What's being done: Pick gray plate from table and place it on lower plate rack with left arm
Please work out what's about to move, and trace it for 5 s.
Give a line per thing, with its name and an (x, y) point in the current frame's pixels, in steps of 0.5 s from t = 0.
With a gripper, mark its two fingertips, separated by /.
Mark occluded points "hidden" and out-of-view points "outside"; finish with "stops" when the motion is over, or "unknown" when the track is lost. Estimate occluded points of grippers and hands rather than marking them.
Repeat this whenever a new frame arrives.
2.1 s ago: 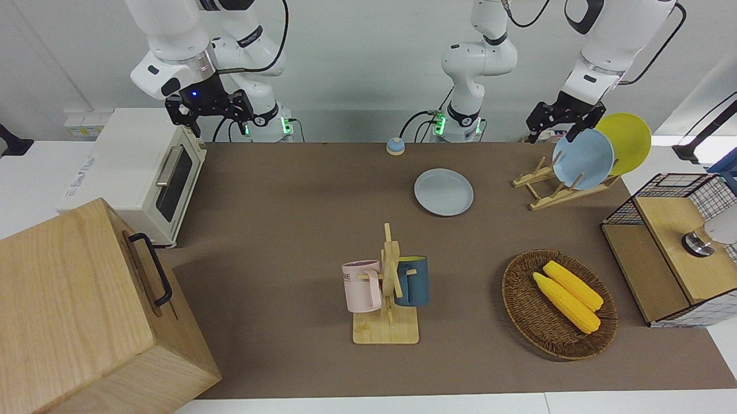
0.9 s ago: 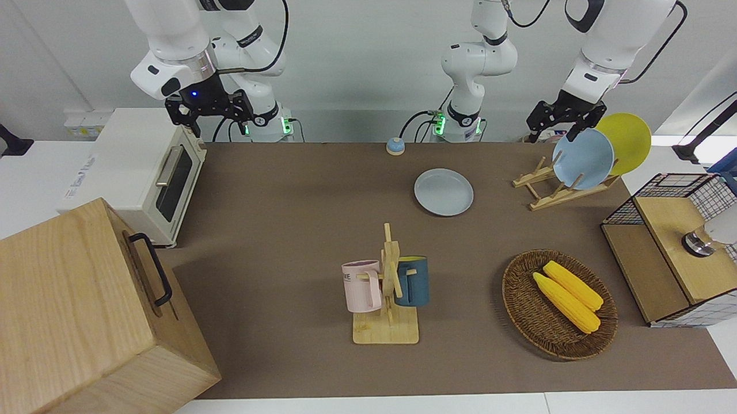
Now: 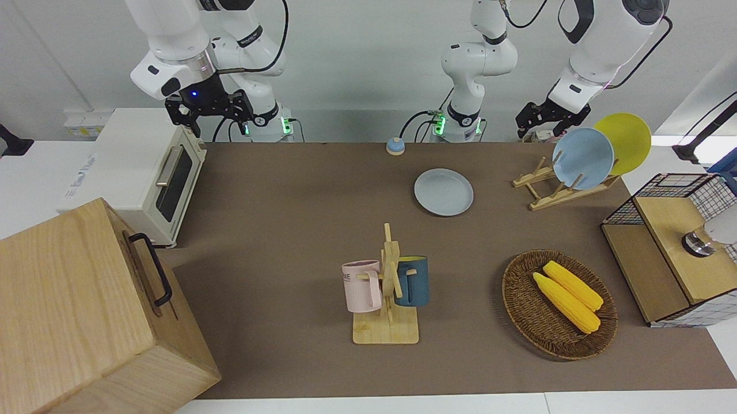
gray plate: (443, 192) (443, 192) (443, 192) (443, 192) (443, 192) (443, 192) (443, 192) (444, 192) (445, 192) (450, 191) (460, 176)
robot's left gripper: (522, 135)/(554, 133) (511, 150)/(542, 149) (493, 170)/(522, 169) (477, 179)/(504, 179) (466, 188)/(492, 188) (460, 191)/(487, 192) (461, 193)/(483, 193) (469, 194)/(472, 194) (471, 194)/(472, 194) (479, 189)/(480, 189) (490, 174)/(492, 174)

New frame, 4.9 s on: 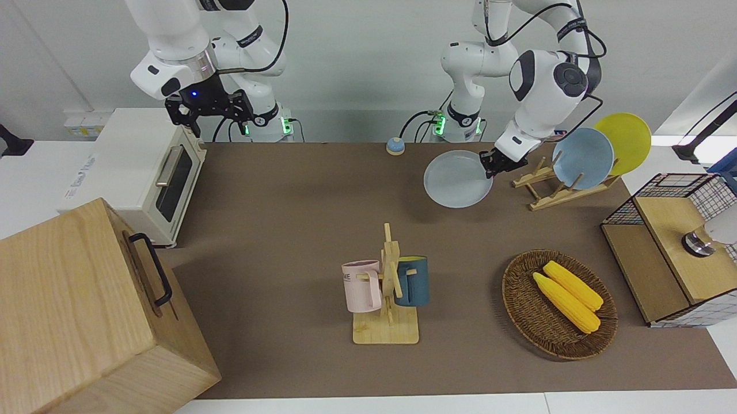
gray plate: (458, 178) (472, 165) (511, 160) (540, 160) (551, 162) (553, 165) (550, 173) stops
robot's left gripper: (489, 176)/(490, 176) (503, 161)/(505, 161) (542, 149)/(543, 148) (572, 137)/(574, 137) (576, 139)/(577, 138) (574, 141)/(575, 140) (569, 150)/(570, 150) (567, 155)/(570, 153) (558, 159)/(579, 149) (543, 162)/(567, 152) (526, 161)/(560, 152)

